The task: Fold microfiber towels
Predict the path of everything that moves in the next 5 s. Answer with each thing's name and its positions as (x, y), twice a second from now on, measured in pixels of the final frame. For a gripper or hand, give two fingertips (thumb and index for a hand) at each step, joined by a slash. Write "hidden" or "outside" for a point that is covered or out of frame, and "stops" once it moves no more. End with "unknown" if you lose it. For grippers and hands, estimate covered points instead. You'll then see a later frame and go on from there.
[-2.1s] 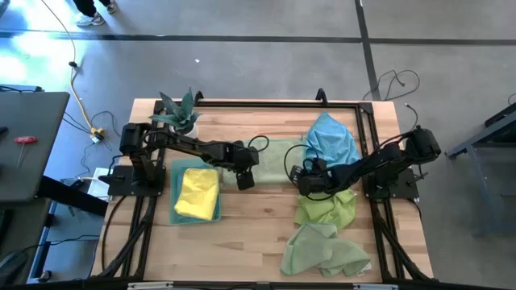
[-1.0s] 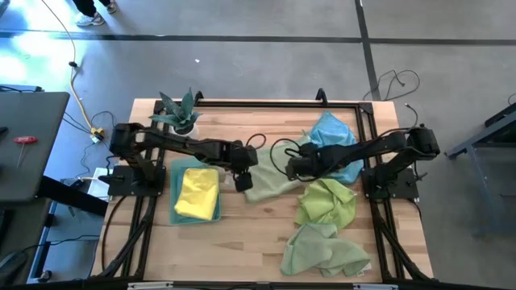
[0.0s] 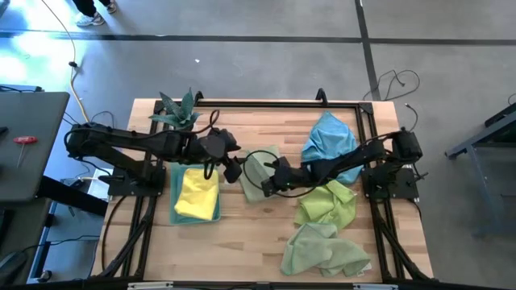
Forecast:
robot's left gripper: (241, 148)/(247, 159) (241, 146)/(247, 157) (241, 146)/(247, 156) (241, 146)/(247, 156) (241, 146)/(247, 156) (240, 148)/(247, 158) (240, 162)/(246, 173) (255, 181)/(260, 191) stops
robot's right gripper: (265, 183)/(265, 183) (263, 179)/(263, 179) (259, 185)/(259, 185) (259, 187)/(259, 187) (259, 189)/(259, 189) (256, 187)/(262, 185) (292, 172)/(300, 168) (310, 180)/(317, 174) (287, 177)/(294, 174) (282, 166)/(289, 166) (277, 171)/(284, 172)

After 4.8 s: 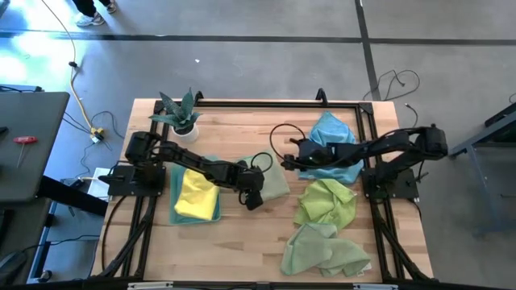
robot's left gripper: (255, 182)/(259, 193) (255, 184)/(259, 194) (255, 184)/(259, 194) (255, 184)/(259, 194) (256, 177)/(261, 188) (210, 169)/(216, 179) (196, 180)/(200, 188) (208, 176)/(212, 184) (204, 180)/(208, 189) (198, 184)/(202, 191) (221, 186)/(225, 193)
robot's right gripper: (281, 164)/(288, 165) (276, 173)/(285, 173) (268, 174)/(276, 173) (271, 174)/(274, 174) (271, 172)/(272, 172) (272, 173)/(272, 173) (270, 172)/(270, 172) (269, 173)/(269, 173) (266, 171)/(266, 171) (261, 172)/(261, 172) (253, 169)/(253, 169)

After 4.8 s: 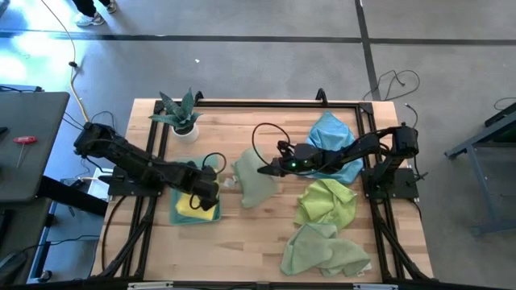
pale green towel: (256, 177) (249, 170) (241, 171) (233, 173) (217, 177) (204, 181) (208, 188) (214, 193) (218, 195) stops
teal tray: (196, 191) (213, 192) (217, 193) stops
folded yellow towel: (199, 195) (217, 197) (221, 197) stops
robot's left gripper: (205, 184)/(209, 191) (237, 184)/(240, 191) (216, 183)/(220, 191) (205, 186)/(208, 194) (195, 185)/(195, 194) (187, 185)/(186, 195) (187, 185)/(186, 195) (187, 183)/(187, 193) (188, 184)/(188, 194) (193, 185)/(194, 196) (209, 189)/(211, 198)
robot's right gripper: (258, 171)/(258, 171) (249, 165)/(249, 165) (240, 159)/(240, 159) (229, 171)/(229, 171) (211, 173)/(211, 173) (198, 175)/(198, 175) (198, 179)/(198, 179) (219, 191)/(219, 191) (226, 192)/(228, 191) (227, 192)/(236, 187) (256, 187)/(265, 180)

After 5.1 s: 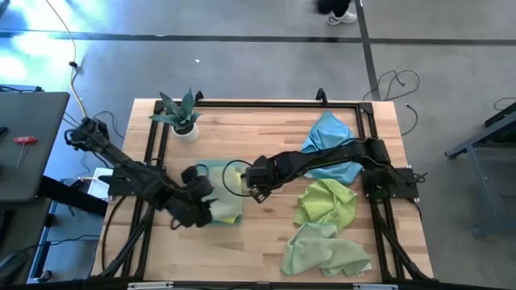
pale green towel: (219, 194) (219, 194) (188, 194) stops
lime green towel: (327, 204) (327, 204) (327, 204) (327, 204) (327, 204) (327, 204) (327, 204) (323, 204) (314, 205) (296, 199) (285, 192)
teal tray: (218, 193) (218, 193) (188, 192) stops
folded yellow towel: (222, 197) (221, 197) (191, 199) stops
passer-by's hand: outside outside outside outside outside outside outside outside (461, 267)/(458, 274) (472, 210)/(469, 217) (465, 172)/(464, 180)
robot's left gripper: (214, 190)/(217, 199) (223, 195)/(226, 203) (190, 198)/(192, 207) (210, 182)/(214, 190) (238, 172)/(241, 180) (240, 167)/(244, 175) (240, 166)/(244, 173) (239, 164)/(243, 171) (251, 174)/(254, 184) (281, 175)/(282, 186) (286, 182)/(287, 192)
robot's right gripper: (263, 187)/(272, 179) (289, 185)/(295, 174) (292, 183)/(298, 173) (305, 179)/(313, 168) (338, 197)/(348, 191) (336, 201)/(345, 194) (340, 196)/(349, 190) (344, 191)/(345, 191) (313, 191)/(313, 191) (298, 183)/(298, 183) (294, 175)/(294, 175)

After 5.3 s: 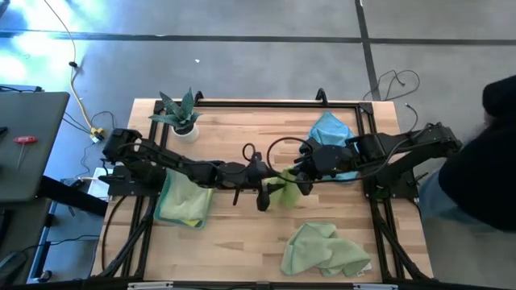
lime green towel: (284, 188) (282, 188) (279, 188) (275, 185) (267, 177) (261, 168) (256, 158) (251, 147) stops
robot's left gripper: (284, 177)/(286, 186) (270, 193)/(272, 202) (269, 198)/(269, 199) (254, 187)/(254, 187) (241, 167)/(241, 167) (238, 162)/(238, 162) (233, 154)/(233, 154) (229, 132)/(229, 132) (227, 141)/(227, 141) (228, 134)/(228, 134) (228, 131)/(228, 131)
robot's right gripper: (290, 171)/(290, 171) (289, 170)/(289, 170) (290, 170)/(290, 170) (292, 182)/(292, 182) (292, 168)/(292, 168) (289, 164)/(289, 164) (285, 154)/(285, 154) (282, 137)/(282, 137) (271, 147)/(271, 147) (278, 140)/(278, 140) (282, 135)/(282, 135)

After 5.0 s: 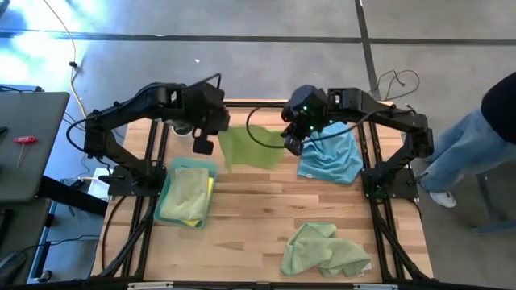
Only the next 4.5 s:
lime green towel: (251, 147) (255, 132) (256, 143) (254, 170) (252, 188) (254, 194) (255, 194) (257, 193) (255, 191) (254, 190)
robot's left gripper: (228, 131)/(228, 131) (229, 114)/(229, 114) (232, 135)/(232, 135) (233, 180)/(233, 180) (229, 207)/(229, 207) (228, 220)/(228, 220) (230, 220)/(230, 220) (233, 199)/(233, 199) (232, 192)/(232, 192) (230, 188)/(230, 188)
robot's right gripper: (282, 135)/(282, 135) (285, 121)/(285, 121) (289, 137)/(289, 137) (285, 168)/(285, 168) (286, 195)/(286, 195) (288, 214)/(288, 214) (290, 218)/(290, 218) (282, 194)/(282, 194) (279, 185)/(279, 185) (279, 181)/(279, 181)

